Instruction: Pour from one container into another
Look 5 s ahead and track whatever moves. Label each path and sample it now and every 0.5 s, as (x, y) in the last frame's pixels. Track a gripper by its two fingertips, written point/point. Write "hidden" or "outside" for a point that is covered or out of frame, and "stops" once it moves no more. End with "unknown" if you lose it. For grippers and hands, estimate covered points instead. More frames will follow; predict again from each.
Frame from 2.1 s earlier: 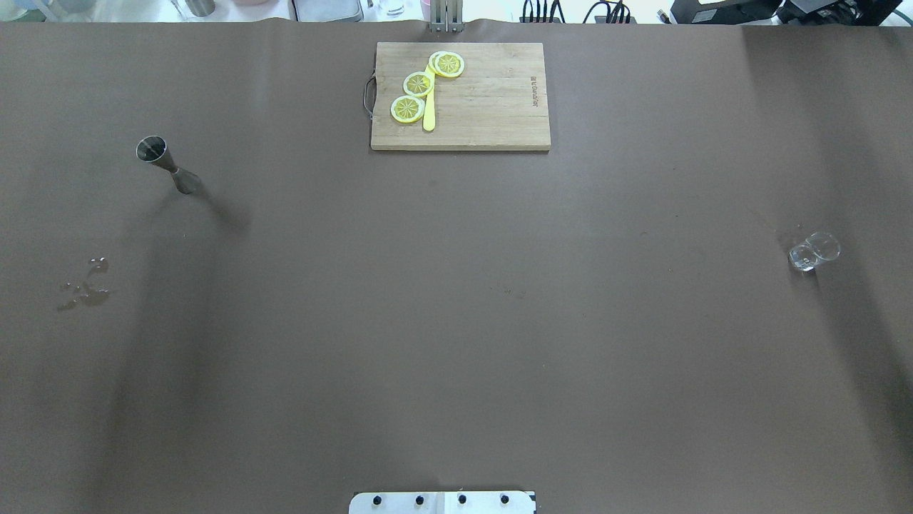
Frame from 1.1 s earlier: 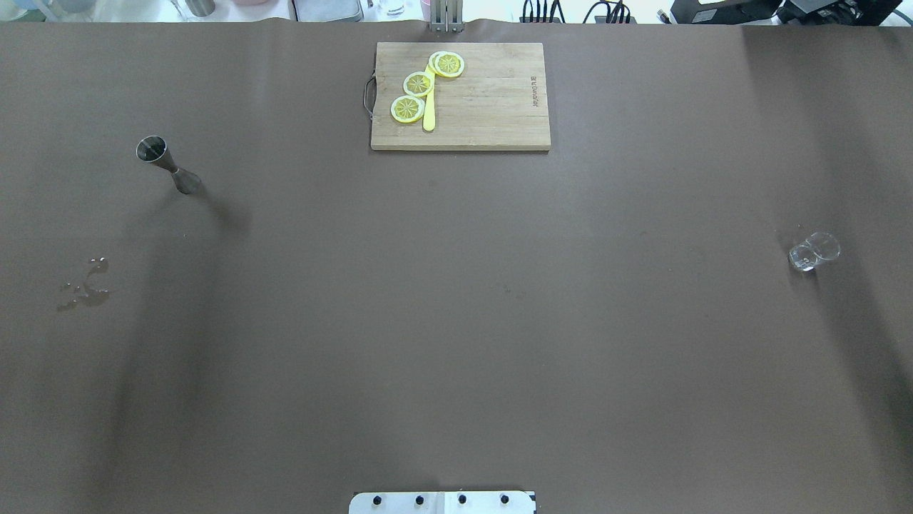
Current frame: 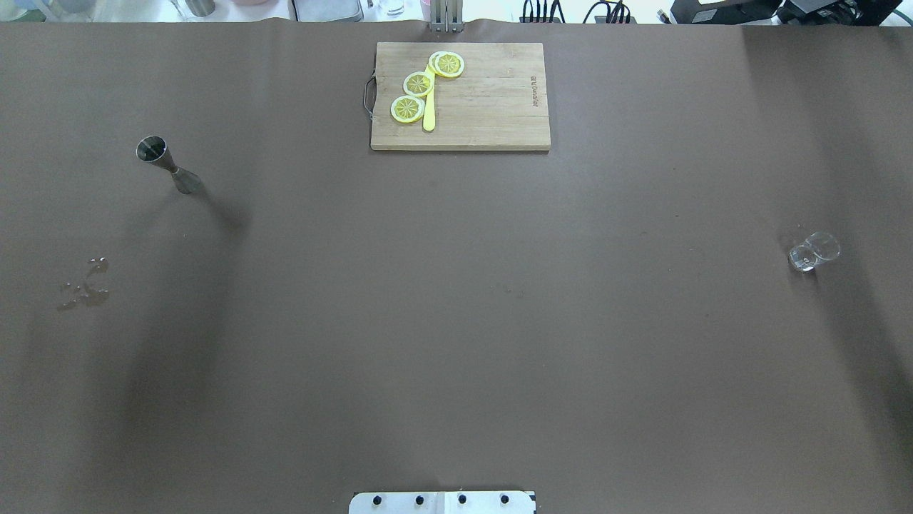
robot's left gripper: outside outside outside outside outside outside/(26, 70) (14, 96)/(77, 76) (50, 87)/(111, 68) (75, 105)/(133, 85) (88, 104)/(144, 84) (103, 124)/(159, 105)
robot's right gripper: outside outside outside outside outside (898, 273)/outside (892, 287)/outside (859, 282)/(886, 249) (818, 285)/(844, 248) (826, 296)/(850, 258) (819, 289)/(844, 252)

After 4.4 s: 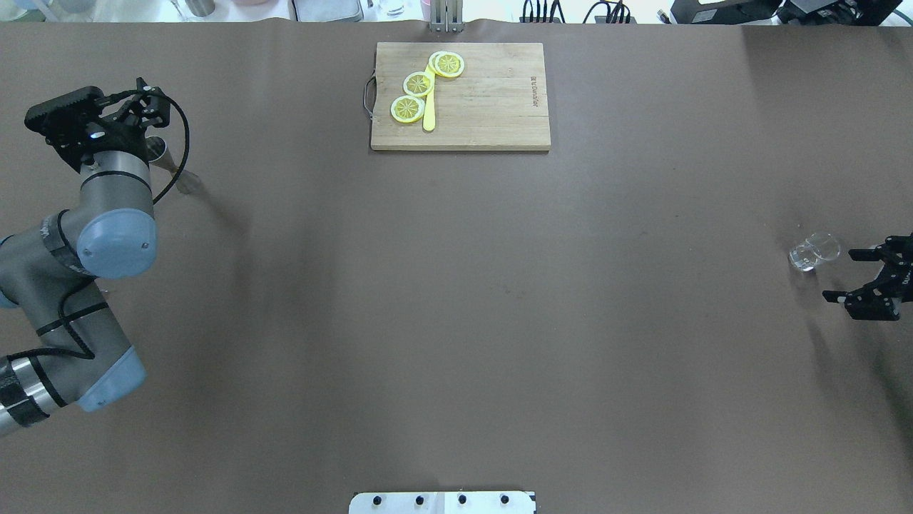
small clear glass cup: (815, 253) (815, 253) (815, 253) (815, 253) (815, 253) (815, 253) (815, 253) (814, 253) (814, 251) (817, 239) (803, 208)
robot's left gripper: (85, 104)/(141, 84) (101, 120)/(157, 102) (116, 143)/(169, 124) (126, 162)/(177, 143) (133, 165)/(185, 147) (139, 166)/(189, 148) (139, 167)/(186, 150) (141, 165)/(182, 150) (145, 163)/(180, 150) (149, 161)/(179, 151) (157, 158)/(174, 152)
robot's right gripper: (823, 294)/(848, 256) (820, 290)/(844, 253) (818, 278)/(844, 242) (805, 264)/(832, 231) (799, 263)/(826, 230) (789, 266)/(814, 234) (786, 268)/(810, 236) (788, 268)/(808, 242) (789, 265)/(801, 248) (791, 263)/(803, 245) (782, 227)/(792, 208)

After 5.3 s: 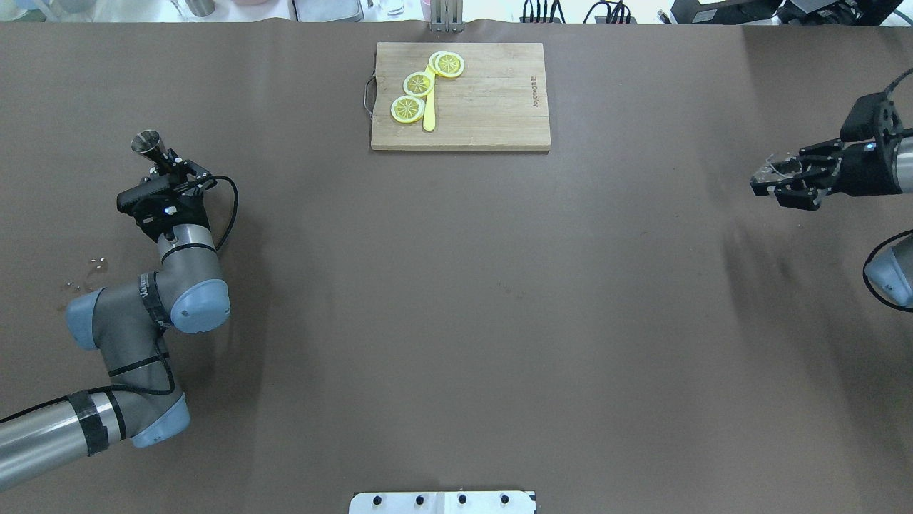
steel jigger: (164, 160) (165, 155) (173, 145) (190, 137) (223, 138) (267, 142) (328, 156) (378, 173) (425, 195) (464, 206) (480, 215)
small clear glass cup: (776, 171) (756, 142) (749, 125) (727, 125) (702, 139) (677, 153) (650, 170) (619, 186) (592, 197) (570, 202) (564, 209)
robot's left gripper: (160, 157)/(172, 152) (163, 153)/(174, 149) (171, 142)/(183, 138) (186, 137)/(199, 134) (212, 137)/(225, 136) (266, 143)/(279, 144) (325, 158)/(337, 163) (373, 175)/(382, 183) (422, 198)/(429, 209) (460, 206)/(466, 218) (479, 216)/(485, 228)
robot's right gripper: (753, 191)/(764, 173) (732, 162)/(745, 144) (729, 144)/(742, 126) (704, 147)/(720, 126) (675, 165)/(693, 142) (659, 177)/(677, 154) (633, 193)/(650, 169) (604, 212)/(619, 187) (576, 227)/(590, 201) (558, 231)/(570, 204) (556, 239)/(569, 212)

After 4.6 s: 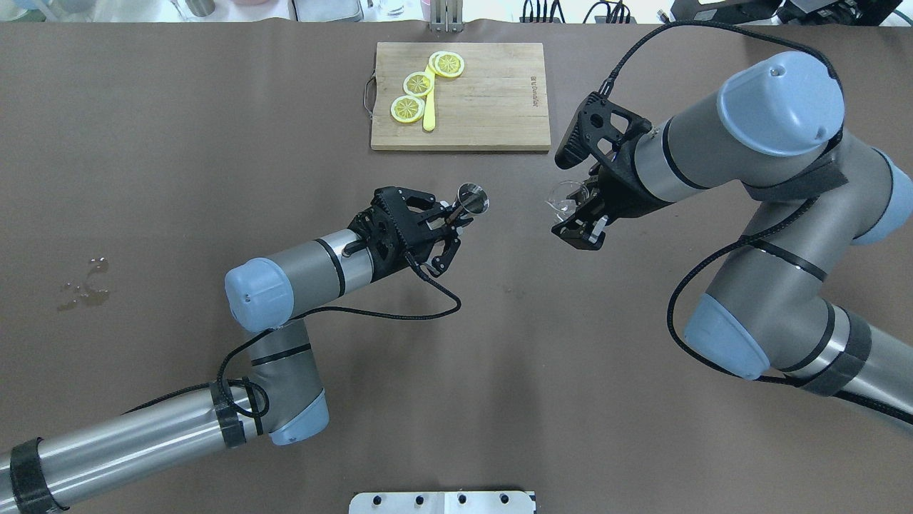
steel jigger: (468, 207) (482, 216) (489, 220) (496, 222) (503, 225) (516, 233) (511, 238) (500, 241) stops
small clear glass cup: (568, 203) (564, 210) (557, 218) (549, 226) (542, 234) (537, 236) (545, 234) (556, 233) (555, 233) (547, 231) hidden
robot's left gripper: (464, 208)/(470, 219) (481, 218)/(487, 229) (485, 225)/(490, 237) (487, 229)/(493, 241) (498, 226)/(503, 238) (513, 236)/(518, 248) (515, 238)/(520, 250) (497, 243)/(501, 255) stops
robot's right gripper: (557, 232)/(569, 205) (556, 240)/(569, 213) (550, 244)/(564, 217) (541, 253)/(555, 226) (535, 259)/(550, 231) (529, 255)/(544, 229) (540, 252)/(554, 225) stops

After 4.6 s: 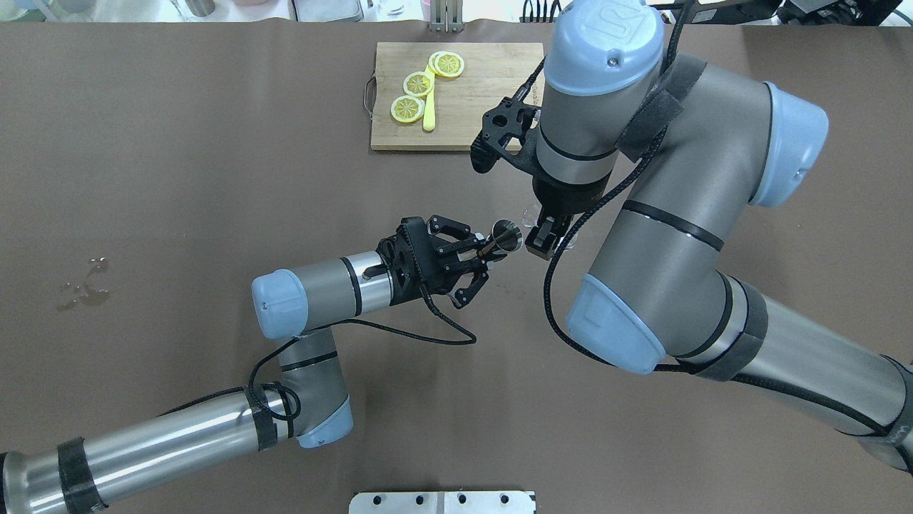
robot's right gripper: (546, 252)/(561, 225) (545, 253)/(560, 224) (545, 253)/(559, 224) (548, 252)/(562, 224) (546, 252)/(560, 223) (545, 251)/(558, 223) (541, 249)/(554, 221) (538, 247)/(551, 219) (546, 249)/(558, 221) (554, 253)/(566, 225) (564, 257)/(574, 228)

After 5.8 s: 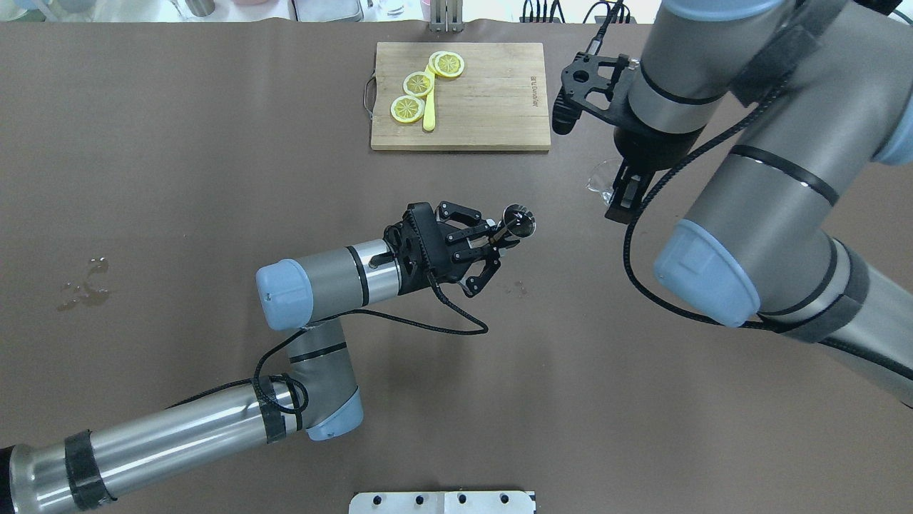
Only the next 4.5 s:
steel jigger: (515, 226) (488, 193) (433, 163) (372, 150) (292, 146) (232, 128) (201, 118) (181, 112) (170, 117) (164, 125)
small clear glass cup: (611, 186) (707, 177) (815, 203) (872, 219) (867, 217) (854, 213) (824, 223) (800, 233) (789, 240) (786, 244)
robot's left gripper: (513, 228)/(518, 241) (491, 199)/(497, 212) (437, 169)/(443, 182) (381, 155)/(388, 167) (304, 148)/(314, 159) (247, 123)/(259, 132) (213, 111)/(227, 117) (189, 106)/(204, 109) (175, 111)/(189, 112) (169, 121)/(182, 120)
robot's right gripper: (612, 218)/(623, 189) (695, 207)/(705, 179) (792, 228)/(802, 202) (849, 241)/(858, 216) (842, 233)/(852, 210) (828, 227)/(840, 205) (798, 236)/(809, 214) (773, 245)/(784, 224) (765, 251)/(776, 230) (765, 252)/(775, 232)

